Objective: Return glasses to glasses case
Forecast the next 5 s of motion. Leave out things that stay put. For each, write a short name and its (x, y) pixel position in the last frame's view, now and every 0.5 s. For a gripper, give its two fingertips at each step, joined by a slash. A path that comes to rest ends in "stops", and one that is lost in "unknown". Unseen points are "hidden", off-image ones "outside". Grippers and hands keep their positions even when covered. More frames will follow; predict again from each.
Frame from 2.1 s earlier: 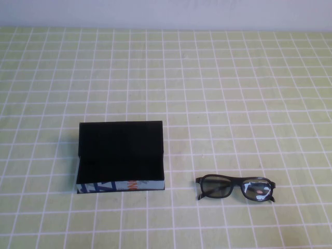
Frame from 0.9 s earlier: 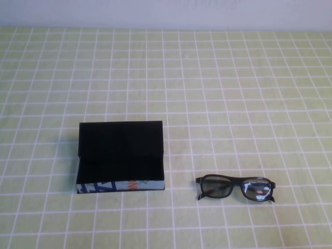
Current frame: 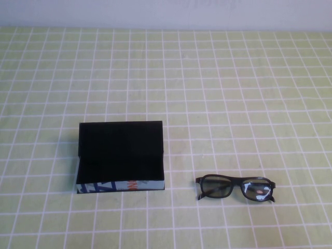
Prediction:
black-framed glasses: (236, 188) (236, 188) (236, 188) (236, 188) (236, 188) (236, 187) (234, 184) (224, 175) (213, 165) (176, 160) (126, 164)
robot's right gripper: outside (318, 199)/(318, 199) (288, 194)/(288, 194) (239, 184)/(240, 182) (241, 188)/(238, 167) (236, 188)/(234, 167) (235, 192)/(233, 173) (236, 191)/(235, 179) (240, 193)/(240, 189) (167, 150)/(167, 146) (118, 169)/(118, 165)

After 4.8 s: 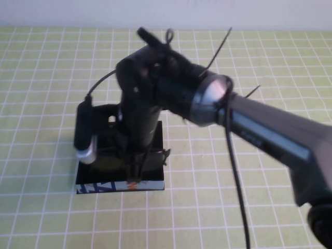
black-framed glasses: (130, 160) (121, 169) (122, 171) (123, 172) stops
robot's left gripper: outside outside outside outside outside outside outside outside (18, 214)/(18, 214) (101, 209)/(101, 209) (118, 200)/(118, 200)
robot's right gripper: (129, 163)/(128, 159) (119, 173)/(119, 169) (121, 174)/(121, 171) (123, 178)/(123, 171) (124, 174)/(125, 162) (123, 131)/(125, 126) (140, 115)/(140, 115) (154, 100)/(154, 100) (170, 92)/(170, 92) (172, 93)/(172, 93) (173, 97)/(173, 97)

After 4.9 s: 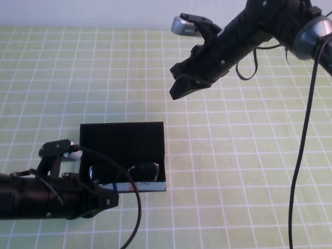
black patterned glasses case: (122, 158) (122, 158) (122, 158) (122, 158) (122, 158) (118, 161) (118, 165) (119, 170) (120, 173) stops
robot's left gripper: (118, 199)/(118, 199) (116, 195)/(116, 195) (114, 195)/(114, 195) (114, 195)/(114, 195) (113, 195)/(113, 195) (113, 195)/(113, 195) (114, 202)/(114, 202) (99, 168)/(99, 168) outside outside outside
robot's right gripper: (174, 95)/(174, 95) (172, 111)/(172, 111) (168, 121)/(168, 121) (159, 125)/(159, 125) (158, 125)/(158, 125) (141, 127)/(141, 127) (156, 164)/(156, 164) (158, 176)/(158, 176) (187, 135)/(187, 135) (296, 200)/(296, 200) outside

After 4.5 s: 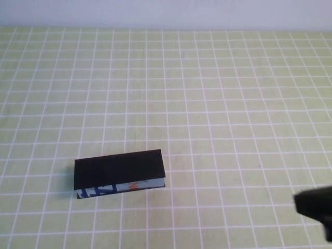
robot's right gripper: (296, 200)/(296, 200) outside outside outside outside outside outside stops

